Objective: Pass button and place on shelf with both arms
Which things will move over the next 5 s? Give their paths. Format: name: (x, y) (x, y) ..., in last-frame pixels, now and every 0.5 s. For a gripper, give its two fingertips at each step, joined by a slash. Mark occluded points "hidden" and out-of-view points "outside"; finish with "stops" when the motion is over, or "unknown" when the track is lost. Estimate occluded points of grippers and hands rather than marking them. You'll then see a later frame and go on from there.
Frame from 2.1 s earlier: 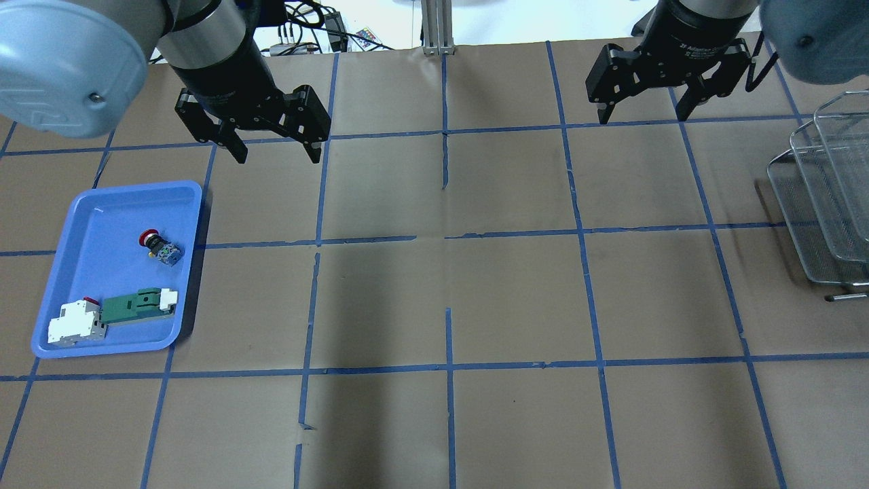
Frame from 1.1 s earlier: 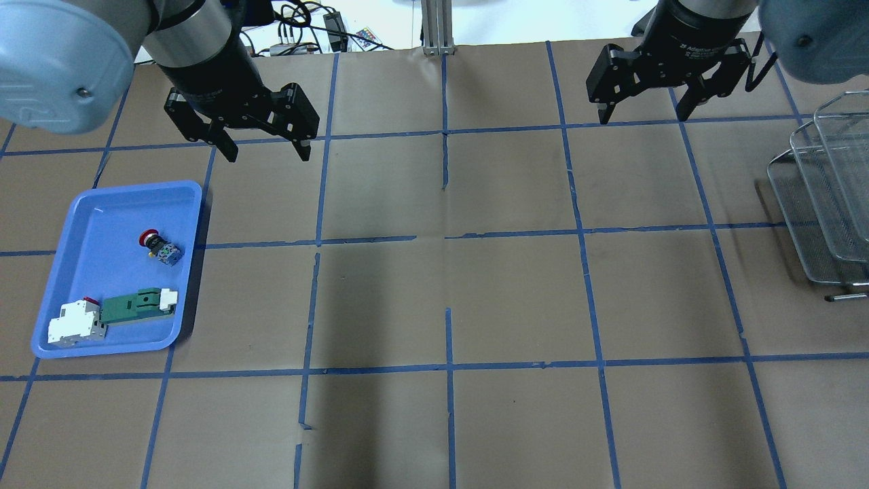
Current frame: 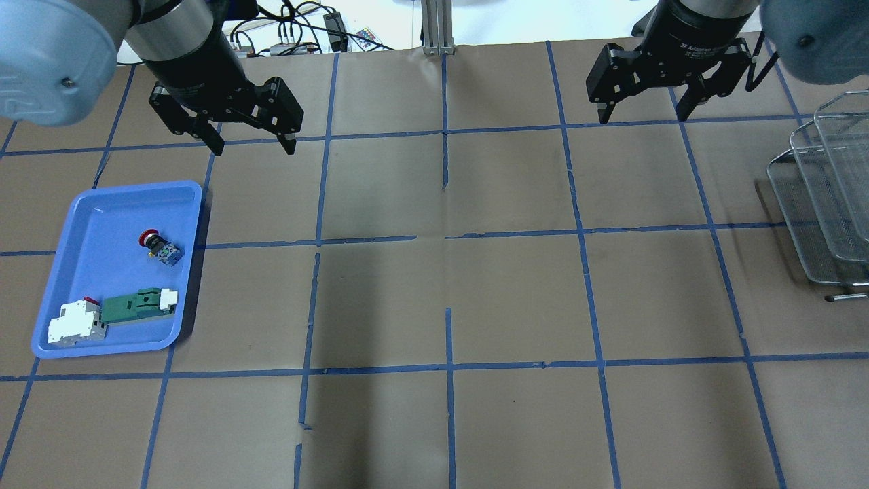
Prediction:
red push button: (160, 247) (160, 247) (160, 247) (160, 247) (160, 247) (160, 247) (160, 247) (157, 246) (152, 244) (144, 254) (142, 259)
robot's left gripper: (225, 151)/(290, 150) (173, 160)/(233, 158) (135, 180)/(187, 172) (135, 205)/(177, 210) (148, 227)/(177, 247) (153, 245)/(177, 268) (151, 245)/(172, 265) (143, 234)/(168, 253) (141, 241)/(167, 257) (134, 251)/(161, 266) (114, 248)/(145, 266)

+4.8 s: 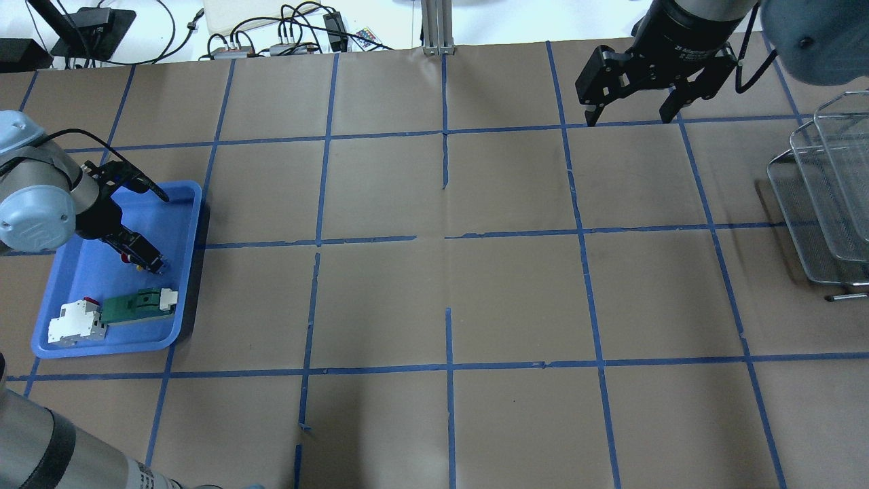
red push button: (141, 259) (143, 258) (143, 258) (147, 255) (148, 249) (173, 229) (242, 202) (323, 186) (398, 173) (478, 154) (544, 141)
robot's left gripper: (119, 250)/(153, 265) (117, 243)/(134, 273) (133, 232)/(128, 270) (143, 233)/(135, 261) (141, 234)/(136, 253) (156, 219)/(153, 238) (229, 193)/(228, 211) (309, 174)/(312, 192) (380, 170)/(387, 187) (454, 146)/(466, 163) (510, 145)/(526, 162)
robot's right gripper: (592, 121)/(661, 117) (591, 121)/(660, 118) (591, 121)/(660, 118) (590, 121)/(659, 118) (589, 120)/(658, 118) (590, 121)/(659, 118) (597, 125)/(661, 115) (607, 135)/(659, 112) (613, 138)/(638, 89) (616, 165)/(619, 106) (628, 162)/(624, 96)

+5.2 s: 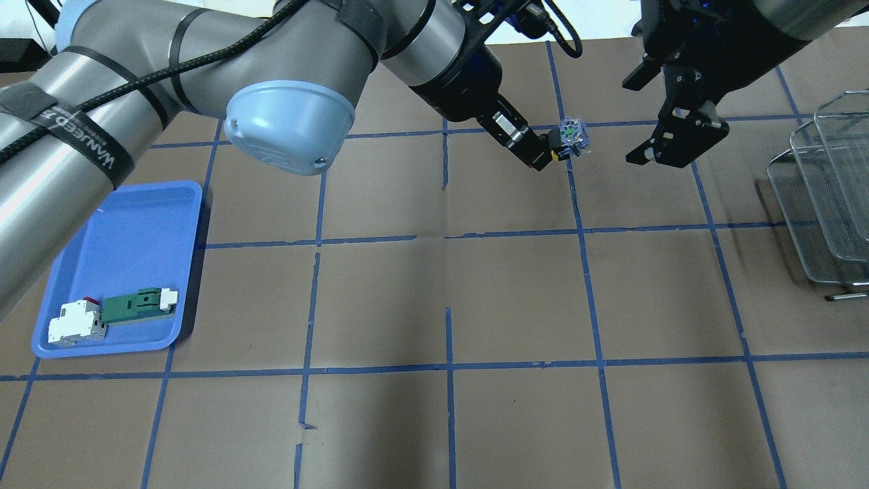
red push button: (563, 140) (580, 140) (587, 139) (591, 141) (598, 146) (599, 148) (599, 151) (599, 150) (599, 149) (603, 155) (611, 161)
robot's left gripper: (525, 146)/(542, 164) (543, 144)/(560, 163) (550, 142)/(566, 161) (553, 143)/(569, 164) (562, 151)/(576, 173) (560, 161)/(575, 183) (559, 160)/(574, 183) (558, 159)/(573, 181) (558, 156)/(573, 178) (559, 151)/(574, 173) (545, 133)/(573, 174)
robot's right gripper: (631, 159)/(627, 91) (624, 157)/(623, 88) (615, 162)/(615, 93) (606, 163)/(606, 93) (602, 164)/(602, 94) (600, 161)/(599, 99) (598, 169)/(598, 115) (598, 172)/(597, 126) (596, 170)/(596, 137) (604, 177)/(603, 145) (614, 180)/(613, 149)

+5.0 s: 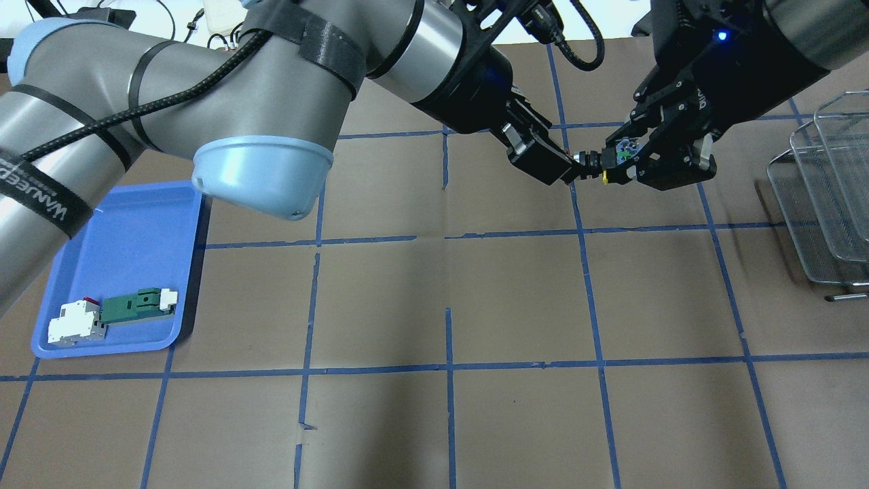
red push button: (607, 162) (657, 156) (756, 130) (858, 130) (868, 147) hidden hidden hidden hidden hidden hidden
robot's left gripper: (548, 136)/(574, 173) (492, 118)/(528, 165) (381, 134)/(423, 170) (286, 159)/(338, 186) (239, 166)/(296, 189) (233, 162)/(297, 167) (230, 165)/(297, 168) stops
robot's right gripper: (613, 180)/(612, 149) (662, 173)/(662, 144) (767, 137)/(770, 113) outside outside outside (867, 146)/outside (740, 148)/(791, 113) (637, 137)/(705, 111) (623, 104)/(700, 90) (615, 120)/(690, 113)

